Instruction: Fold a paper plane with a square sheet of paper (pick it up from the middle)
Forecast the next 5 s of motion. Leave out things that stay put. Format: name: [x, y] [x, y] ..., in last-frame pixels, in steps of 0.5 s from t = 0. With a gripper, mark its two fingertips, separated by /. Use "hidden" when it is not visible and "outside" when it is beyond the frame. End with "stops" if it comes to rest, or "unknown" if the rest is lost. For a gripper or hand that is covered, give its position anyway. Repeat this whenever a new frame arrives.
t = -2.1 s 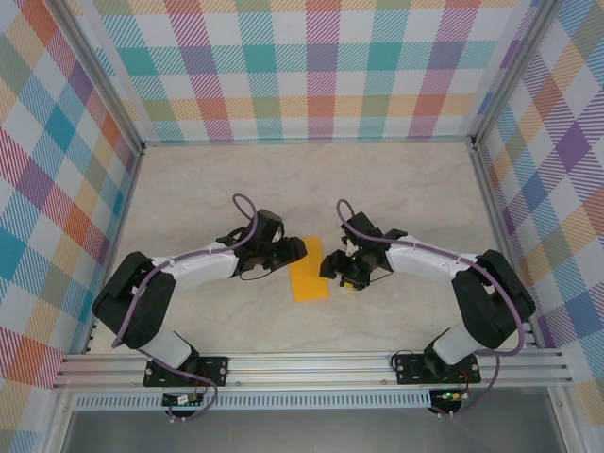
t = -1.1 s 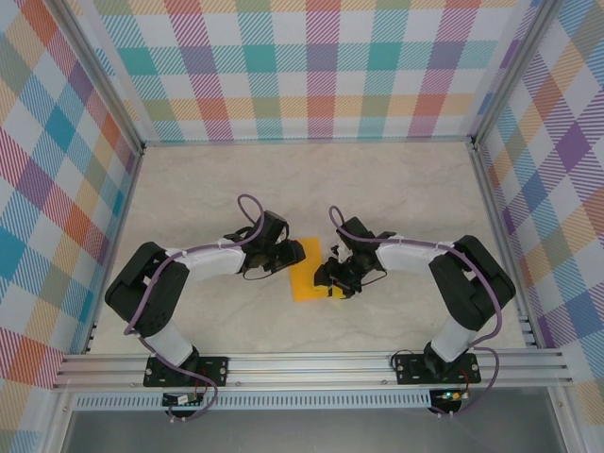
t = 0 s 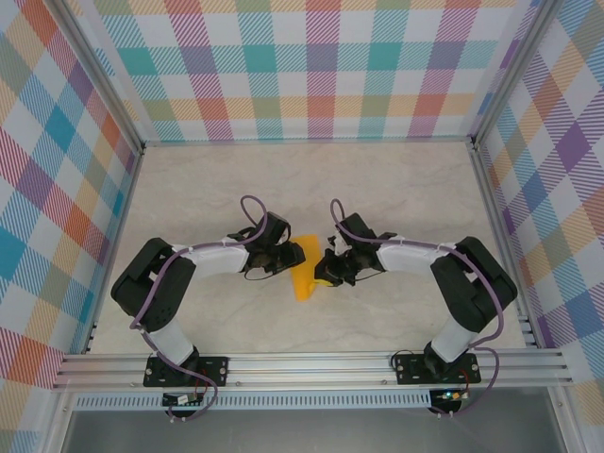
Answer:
robot's right gripper: [314, 281]/[315, 281] [306, 274]/[307, 275] [302, 274]/[303, 275] [301, 274]/[302, 274] stops

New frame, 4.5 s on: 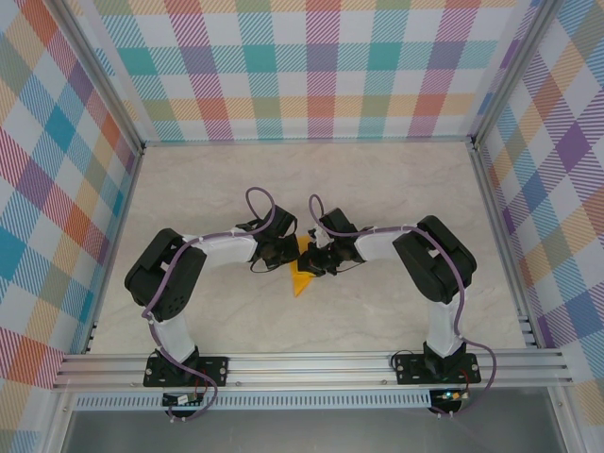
robot's left gripper: [293, 256]/[293, 256] [293, 256]/[293, 256] [282, 248]/[283, 248] [272, 257]/[274, 256] [285, 258]/[285, 258] [291, 267]/[291, 267] [293, 267]/[293, 267] [292, 262]/[292, 262] [291, 266]/[291, 266] [292, 263]/[292, 263] [292, 268]/[292, 268]

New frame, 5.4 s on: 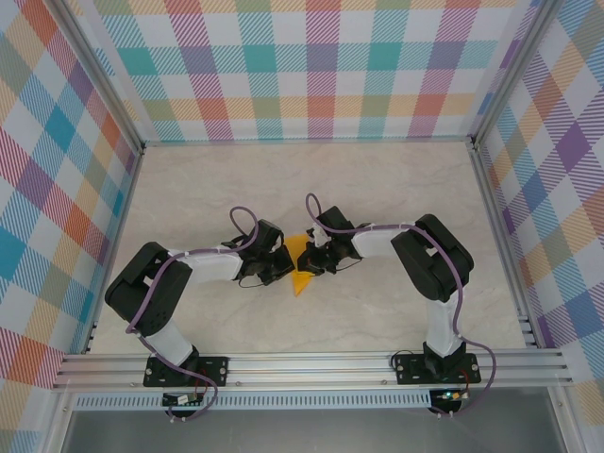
robot's right gripper: [297, 272]/[297, 272] [297, 272]/[297, 272] [301, 267]/[301, 267] [310, 273]/[310, 273] [316, 267]/[316, 267] [319, 263]/[319, 263] [325, 257]/[325, 257] [307, 282]/[307, 282] [299, 287]/[299, 287] stops

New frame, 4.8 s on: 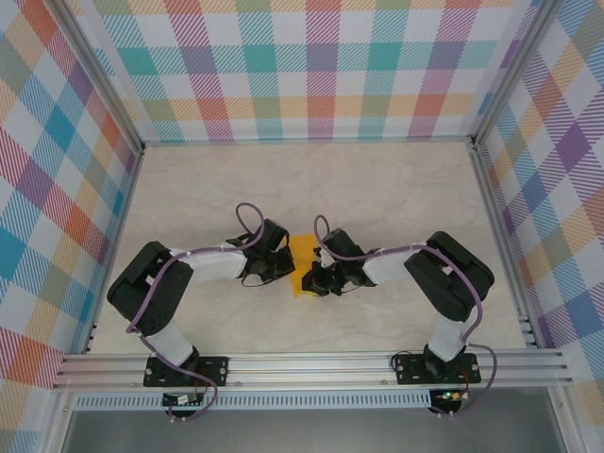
robot's left gripper: [290, 270]/[290, 270] [290, 270]/[290, 270] [290, 270]/[290, 270] [290, 270]/[290, 270] [290, 270]/[290, 270] [290, 270]/[290, 270] [290, 270]/[290, 270] [289, 276]/[291, 275] [295, 291]/[295, 291] stops
robot's right gripper: [301, 291]/[301, 291] [297, 291]/[297, 291] [297, 294]/[297, 294] [294, 296]/[294, 296] [299, 278]/[299, 278] [305, 283]/[305, 283] [307, 275]/[307, 275] [305, 277]/[305, 277] [304, 280]/[304, 280] [299, 283]/[299, 283] [300, 288]/[300, 288]

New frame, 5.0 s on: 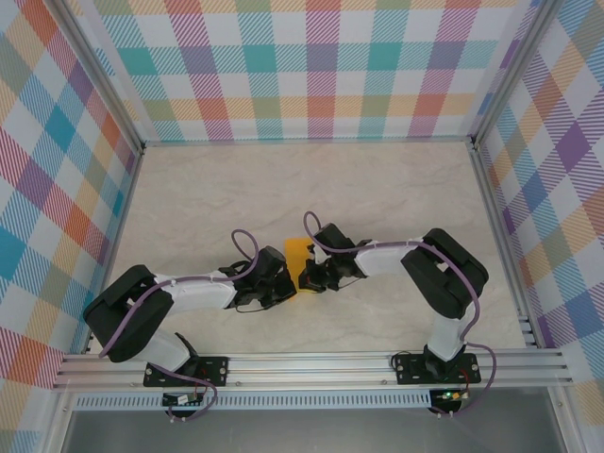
robot's left gripper: [293, 293]/[293, 293] [292, 293]/[292, 293] [292, 293]/[292, 293] [292, 293]/[292, 293] [290, 294]/[290, 294] [290, 294]/[290, 294] [296, 289]/[296, 289] [289, 297]/[289, 297] [280, 294]/[285, 293] [286, 276]/[292, 275] [289, 272]/[290, 271]
robot's right gripper: [300, 288]/[300, 288] [316, 268]/[316, 268] [309, 268]/[309, 268] [313, 269]/[313, 269] [311, 262]/[311, 262] [304, 278]/[304, 278] [304, 278]/[304, 278] [304, 278]/[304, 278] [303, 276]/[305, 276] [314, 256]/[329, 261] [314, 261]/[330, 267]

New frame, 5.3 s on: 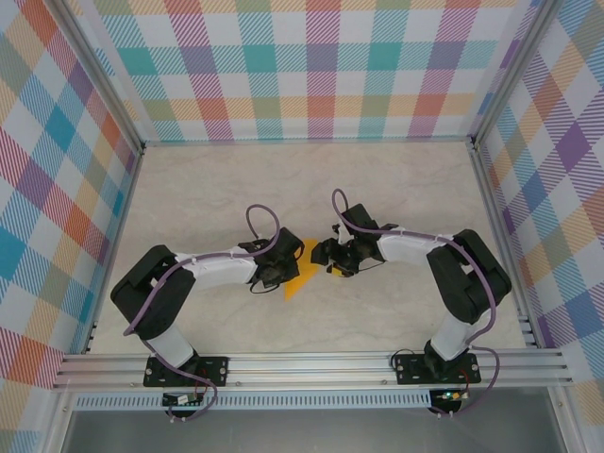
orange paper sheet: [300, 264] [300, 264] [300, 264] [300, 264] [301, 261] [313, 240] [311, 233] [316, 243] [317, 249] [317, 255] [317, 259]
robot's left gripper: [287, 272]/[287, 272] [286, 272]/[286, 272] [287, 272]/[287, 272] [287, 272]/[287, 272] [279, 272]/[287, 268] [258, 252]/[281, 245] [253, 255]/[281, 251] [259, 251]/[287, 252] [280, 263]/[300, 274] [296, 267]/[307, 275] [300, 267]/[305, 270]
robot's right gripper: [312, 264]/[327, 271] [308, 266]/[321, 273] [306, 264]/[318, 271] [305, 263]/[312, 268] [308, 265]/[308, 265] [320, 246]/[320, 246] [314, 235]/[314, 235] [315, 240]/[315, 240] [315, 256]/[315, 256] [311, 254]/[311, 254] [310, 255]/[311, 256]

